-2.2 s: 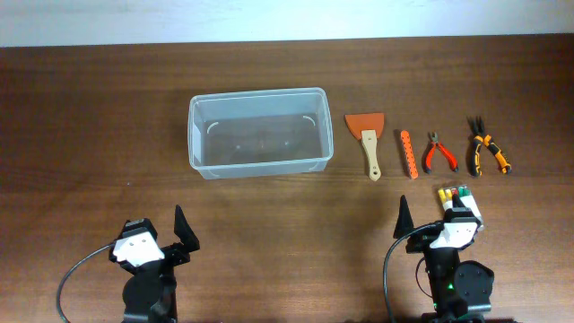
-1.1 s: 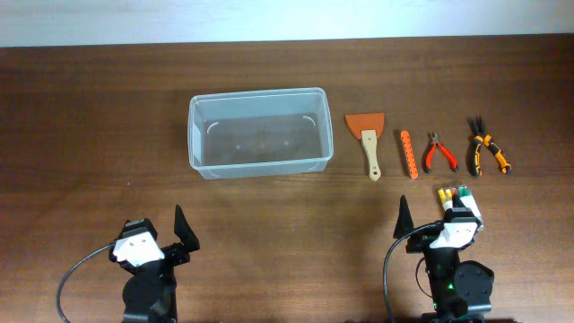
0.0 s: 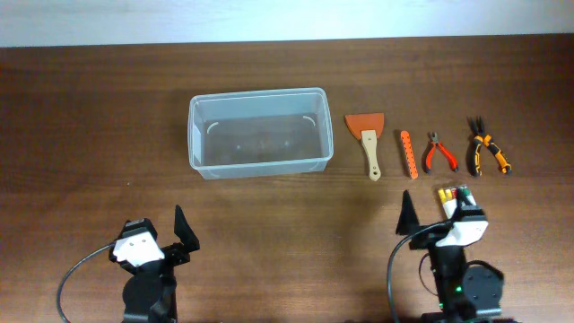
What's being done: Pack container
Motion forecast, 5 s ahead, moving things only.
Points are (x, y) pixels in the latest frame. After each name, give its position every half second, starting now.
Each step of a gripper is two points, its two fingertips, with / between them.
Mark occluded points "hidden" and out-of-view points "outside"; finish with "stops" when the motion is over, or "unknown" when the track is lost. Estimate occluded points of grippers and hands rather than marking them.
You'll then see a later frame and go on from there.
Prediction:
orange socket rail: (409, 154) (409, 154) (409, 154) (409, 154) (409, 154) (409, 154) (411, 154) (412, 154) (403, 126) (350, 95) (283, 125)
robot's right gripper: (408, 191)/(456, 189) (401, 117)/(449, 113) (404, 81)/(452, 76) (408, 127)/(444, 120) (398, 144)/(420, 140) (409, 149)/(431, 147) (403, 151)/(423, 150) (406, 157)/(412, 157) (409, 143)/(411, 143) (336, 93)/(338, 92) (278, 131)/(280, 131)

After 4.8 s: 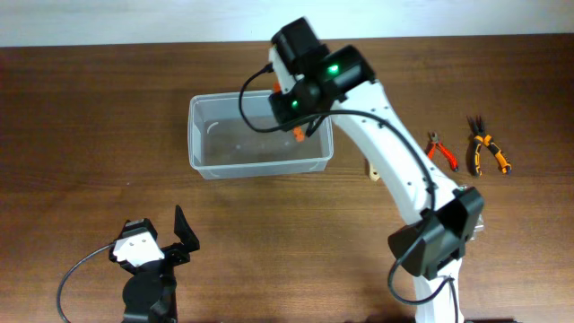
orange socket rail: (289, 112) (275, 144) (268, 157) stops
orange scraper with wooden handle: (368, 140) (368, 140) (368, 140) (368, 140) (368, 140) (368, 140) (368, 141) (368, 142) (322, 134) (265, 125) (251, 141)
robot's right gripper: (285, 115)/(287, 114) (275, 147)/(288, 142) (294, 118)/(320, 110) (390, 107)/(420, 104) (374, 162)/(397, 159) (364, 163)/(388, 160) (362, 162)/(384, 159) (371, 158)/(373, 158) (381, 93)/(384, 92) (296, 125)/(296, 121) (276, 143)/(276, 140)

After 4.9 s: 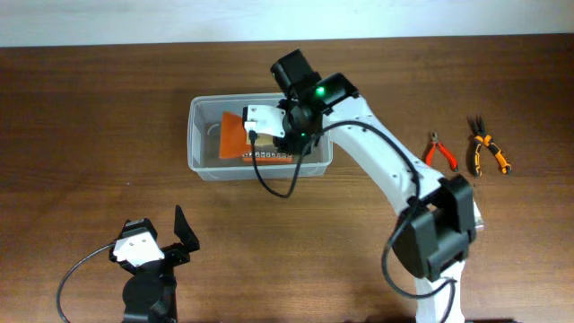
orange scraper with wooden handle: (250, 137) (254, 156) (255, 161) stops
small red-handled cutters: (439, 153) (439, 153) (439, 153) (439, 153) (439, 153) (439, 153) hidden (440, 153) (442, 153) hidden (274, 103)
robot's right gripper: (277, 143)/(277, 139) (271, 153)/(275, 124) (383, 90)/(420, 64) (454, 129)/(489, 127) (424, 168)/(449, 169) (412, 154)/(436, 157) (409, 160)/(433, 163) (415, 157)/(435, 161) (429, 160)/(430, 160) (438, 99)/(439, 99) (313, 94)/(313, 94)

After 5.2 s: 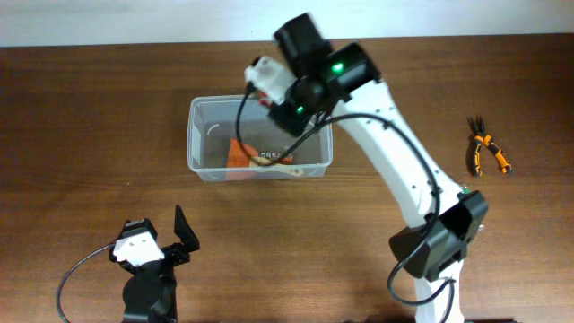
small red-handled cutters: (274, 103) (262, 127) (272, 149) stops
orange and black long-nose pliers: (486, 147) (486, 147) (486, 147) (486, 147) (486, 147) (486, 147) (486, 147) (486, 147) (486, 147) (480, 104) (396, 90)
robot's right gripper: (277, 115)/(278, 114) (267, 142)/(267, 142) (265, 165)/(275, 146) (361, 89)/(391, 74) (495, 90)/(534, 93) (475, 143)/(506, 148) (467, 158)/(496, 162) (462, 160)/(488, 164) (469, 161)/(471, 161) (469, 135)/(471, 135) (367, 77)/(369, 75)

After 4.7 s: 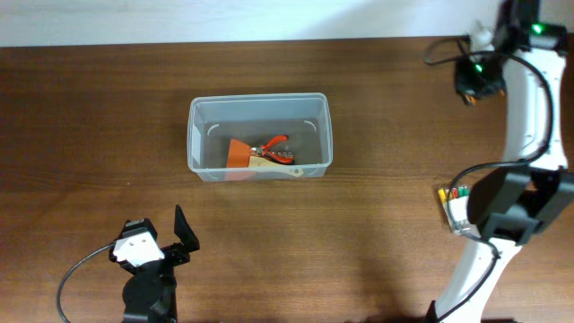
orange and black long-nose pliers: (477, 75) (341, 99) (264, 127) hidden (274, 138) stops
robot's right gripper: (458, 87)/(460, 86) (306, 101)/(308, 99) (273, 143)/(274, 141) (270, 161)/(280, 142) (308, 117)/(346, 92) (435, 120)/(495, 114) (444, 183)/(495, 185) (448, 196)/(492, 201) (441, 198)/(482, 202) (440, 205)/(476, 208) (448, 205)/(471, 208)

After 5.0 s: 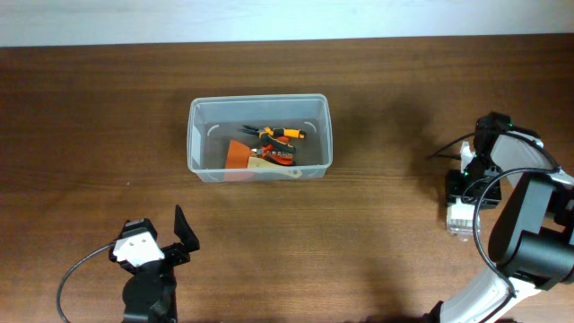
clear pack of colourful screwdrivers: (464, 212) (461, 170) (378, 94) (290, 103) (279, 120) (269, 137) stops
robot's right gripper: (448, 205)/(471, 208) (447, 168)/(470, 168) (361, 88)/(383, 78) (276, 104)/(291, 83) (269, 140)/(276, 120) (258, 144)/(273, 108) (362, 42)/(409, 20) (390, 39)/(438, 21) (470, 25)/outside (547, 229)/outside (471, 210)/(555, 193)

